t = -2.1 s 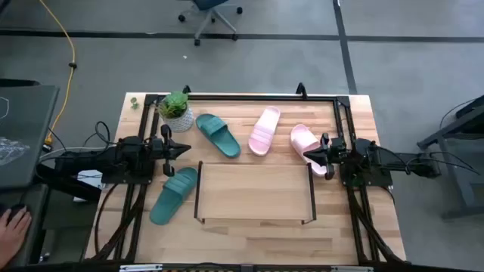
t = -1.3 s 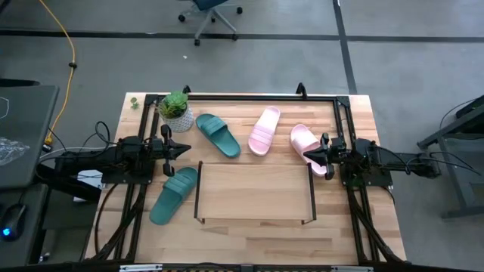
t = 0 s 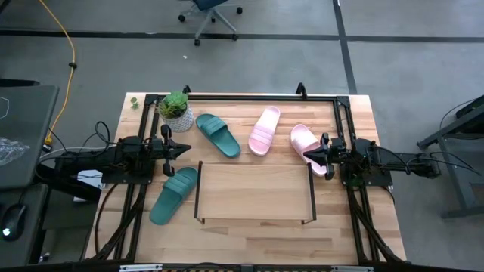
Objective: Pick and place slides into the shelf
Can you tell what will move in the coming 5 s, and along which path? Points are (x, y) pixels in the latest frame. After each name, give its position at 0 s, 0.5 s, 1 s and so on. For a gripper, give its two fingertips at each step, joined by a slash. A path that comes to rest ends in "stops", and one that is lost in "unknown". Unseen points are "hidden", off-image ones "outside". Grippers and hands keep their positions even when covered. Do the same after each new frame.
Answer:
robot's right gripper: (303, 154)/(303, 154) (303, 153)/(303, 153) (307, 147)/(307, 147) (310, 132)/(310, 132) (325, 117)/(325, 117) (335, 107)/(335, 107) (325, 108)/(325, 108) (316, 99)/(316, 99) (308, 99)/(308, 99) (295, 106)/(295, 106) (282, 109)/(284, 109)

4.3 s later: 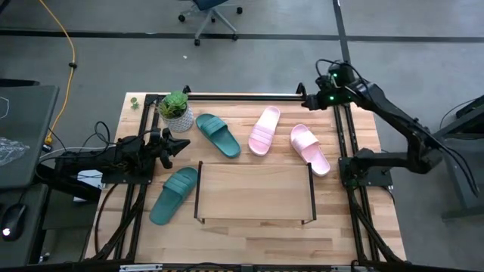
pink slide sandal: (264, 131) (264, 131) (264, 131) (264, 131) (264, 131) (264, 131) (264, 131) (263, 132) (264, 130) (267, 120) (271, 111)
robot's right gripper: (300, 105)/(300, 105) (285, 106)/(286, 106) (279, 114)/(281, 114) (270, 125)/(272, 124) (264, 128)/(266, 127) (267, 128)/(269, 127) (267, 132)/(269, 131) (266, 133)/(268, 133) (267, 132)/(267, 132) (267, 121)/(268, 121) (272, 111)/(272, 111)

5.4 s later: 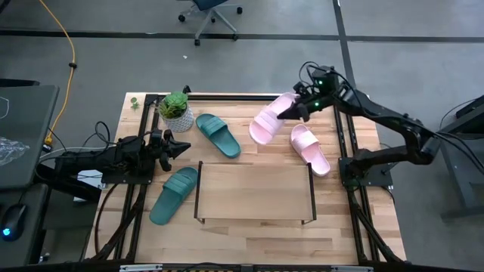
pink slide sandal: (274, 119) (275, 155) (269, 169) (264, 182) (264, 187) (266, 189) (268, 190) stops
robot's right gripper: (277, 118)/(277, 118) (279, 154)/(279, 154) (279, 174)/(279, 174) (270, 184)/(270, 184) (271, 188)/(271, 188) (273, 191)/(273, 191) (273, 191)/(272, 190) (273, 191)/(272, 189) (264, 175)/(264, 172) (275, 131)/(276, 129) (312, 130)/(314, 126)

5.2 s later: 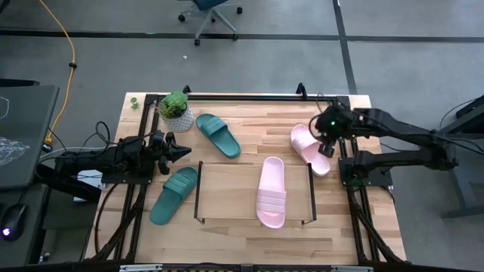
pink slide sandal: (310, 150) (310, 150) (310, 150) (310, 150) (310, 150) (310, 150) (310, 150) (310, 150) (310, 149) (314, 145) (318, 119)
robot's right gripper: (316, 138)/(318, 133) (316, 146)/(316, 141) (314, 144)/(314, 139) (311, 141)/(314, 138) (301, 133)/(303, 135) (306, 141)/(307, 144) (308, 142)/(310, 146) (310, 142)/(312, 145) (307, 140)/(308, 143) (310, 137)/(310, 137) (318, 112)/(318, 112)

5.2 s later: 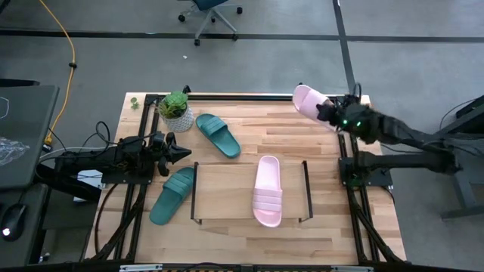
pink slide sandal: (319, 109) (311, 104) (302, 108) (301, 128) (303, 152) (306, 176) (303, 194) (296, 196) (294, 194) (294, 192) (294, 190)
robot's left gripper: (191, 152)/(191, 152) (191, 152)/(191, 152) (191, 152)/(191, 152) (187, 145)/(187, 145) (180, 137)/(180, 137) (181, 138)/(181, 138) (185, 142)/(185, 142) (185, 143)/(185, 143) (185, 144)/(185, 144) (187, 159)/(187, 159) (191, 169)/(191, 169)
robot's right gripper: (317, 105)/(317, 105) (306, 105)/(306, 105) (306, 111)/(306, 111) (300, 129)/(300, 129) (302, 153)/(302, 153) (311, 179)/(311, 179) (307, 197)/(307, 197) (295, 195)/(295, 195) (297, 191)/(297, 191) stops

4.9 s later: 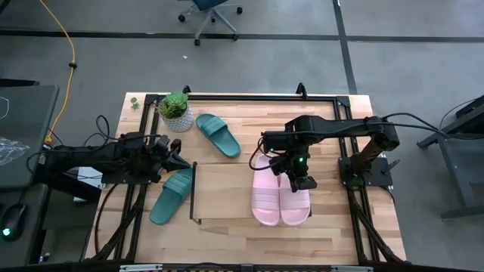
robot's left gripper: (190, 167)/(190, 167) (192, 172)/(192, 172) (194, 173)/(194, 173) (194, 173)/(194, 173) (194, 173)/(194, 173) (194, 173)/(194, 173) (194, 173)/(194, 173) (195, 165)/(195, 165) (208, 158)/(207, 158) (232, 181)/(232, 181) (239, 180)/(239, 180)
robot's right gripper: (293, 191)/(293, 191) (292, 189)/(292, 189) (289, 189)/(289, 189) (295, 191)/(295, 191) (296, 192)/(296, 192) (296, 193)/(295, 190) (294, 186)/(293, 183) (280, 166)/(279, 163) (280, 153)/(280, 150) (290, 151)/(290, 148) (295, 153)/(294, 149)

